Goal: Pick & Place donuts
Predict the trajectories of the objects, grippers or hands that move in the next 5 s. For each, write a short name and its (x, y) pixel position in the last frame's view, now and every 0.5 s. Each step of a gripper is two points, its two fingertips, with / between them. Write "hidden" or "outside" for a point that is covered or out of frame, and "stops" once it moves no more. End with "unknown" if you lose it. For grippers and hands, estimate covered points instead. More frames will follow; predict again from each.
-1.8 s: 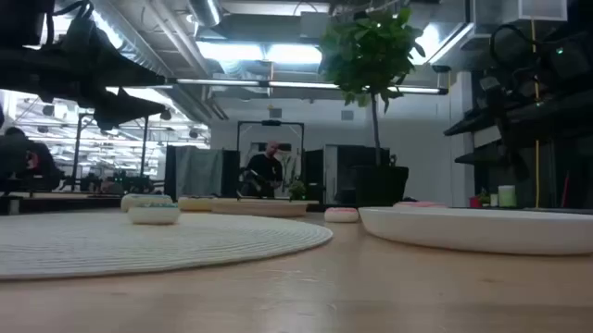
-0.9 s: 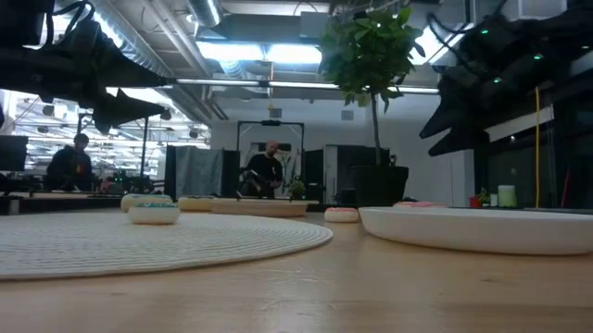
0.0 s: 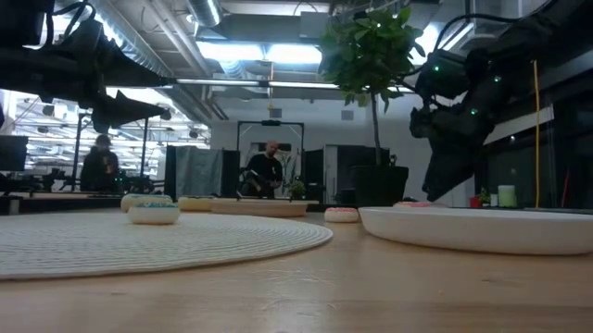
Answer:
large pink frosted donut: (420, 211) (420, 211) (420, 211) (418, 210) (406, 196) (418, 185) (449, 189) (466, 198) (470, 203) (468, 211) (468, 214)
robot's left gripper: (164, 113)/(167, 86) (164, 113)/(168, 87) (164, 113)/(168, 87) (164, 113)/(168, 88) (164, 113)/(168, 88) (164, 113)/(168, 87) (164, 113)/(168, 87) (164, 113)/(168, 87) (163, 114)/(168, 86) (160, 117)/(169, 89) (153, 118)/(167, 90)
robot's right gripper: (427, 192)/(434, 201) (429, 208)/(437, 211) (419, 213)/(430, 218) (420, 218)/(431, 222) (400, 196)/(405, 200) (411, 187)/(412, 193) (452, 194)/(446, 200) (460, 203)/(453, 207) (464, 206)/(452, 213) (439, 169)/(426, 180) (403, 157)/(400, 164)

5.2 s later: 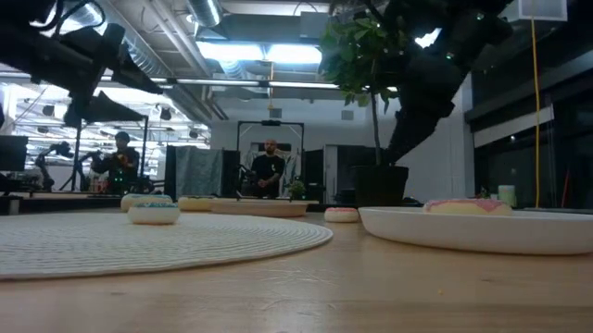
robot's left gripper: (143, 119)/(161, 96) (112, 152)/(142, 136) (112, 165)/(145, 155) (113, 178)/(144, 175) (119, 193)/(147, 193) (119, 205)/(147, 206) (117, 197)/(145, 199) (122, 200)/(150, 201) (129, 203)/(156, 203) (125, 212)/(149, 212) (135, 208)/(152, 207)
robot's right gripper: (389, 151)/(391, 159) (358, 132)/(366, 143) (345, 120)/(354, 132) (339, 115)/(350, 127) stops

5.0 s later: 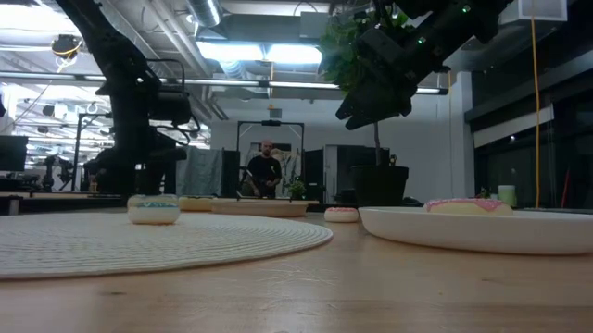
large blue frosted donut: (153, 203) (163, 188) (184, 159) (219, 136) (257, 115) (318, 130) (372, 150) (392, 171) (403, 170) (411, 188) (411, 196)
robot's left gripper: (135, 208)/(152, 207) (149, 197)/(160, 194) (173, 167)/(183, 161) (211, 142)/(220, 132) (250, 134)/(258, 124) (308, 143)/(317, 133) (367, 168)/(378, 159) (377, 188)/(389, 181) (387, 182)/(399, 174) (384, 184)/(402, 173) (380, 179)/(402, 165)
robot's right gripper: (339, 115)/(349, 126) (338, 115)/(349, 126) (332, 107)/(343, 119) (336, 73)/(344, 85) (339, 61)/(346, 76) (353, 20)/(359, 37) outside/(363, 19) outside/(366, 4) outside outside outside

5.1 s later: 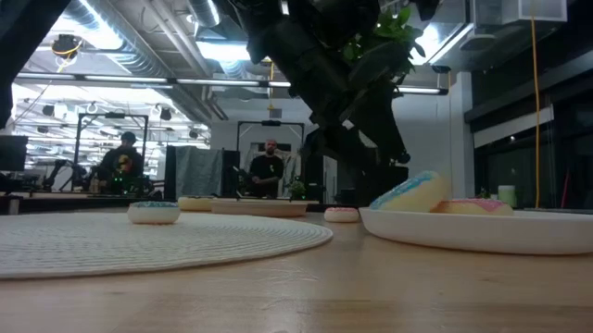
robot's left gripper: (381, 176)/(402, 161) (349, 146)/(368, 135) (300, 113)/(315, 105) (294, 103)/(307, 94) (289, 82)/(300, 69) (286, 71)/(295, 58) (287, 70)/(295, 57) (287, 70)/(295, 56) (292, 66)/(301, 51) stops
robot's right gripper: outside outside outside (515, 7)/(503, 51) outside outside outside outside outside outside outside

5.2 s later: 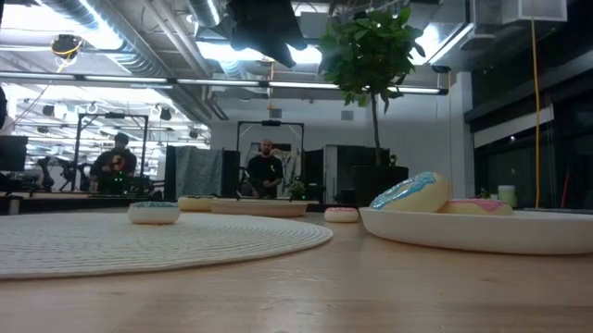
robot's left gripper: (293, 65)/(301, 50) (293, 65)/(301, 50) (292, 66)/(300, 51) (291, 56)/(298, 40) (270, 51)/(274, 37) (271, 28)/(266, 19) outside outside outside outside outside
robot's right gripper: outside outside outside outside (487, 113)/(483, 130) (351, 11)/(358, 39) outside outside outside outside outside

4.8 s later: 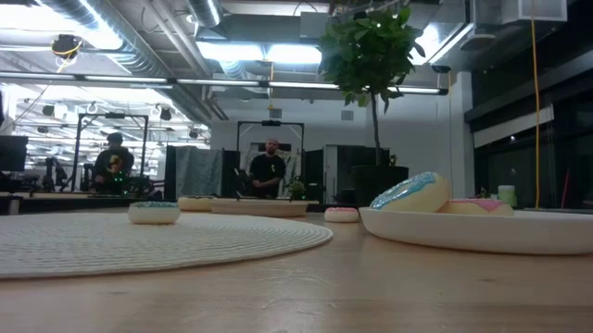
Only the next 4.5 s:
small orange donut: hidden hidden hidden (288, 5) (262, 59) (259, 124) (259, 176) (269, 186) (265, 206) (265, 206)
robot's left gripper: outside outside outside (284, 11)/(282, 12) (263, 63)/(263, 64) (258, 126)/(259, 127) (253, 183)/(255, 185) (266, 184)/(269, 188) (263, 190)/(269, 193) (277, 135)/(284, 132)
robot's right gripper: outside outside outside outside outside outside/(369, 7) outside/(368, 7) outside/(368, 6) outside/(366, 5) outside/(379, 31)

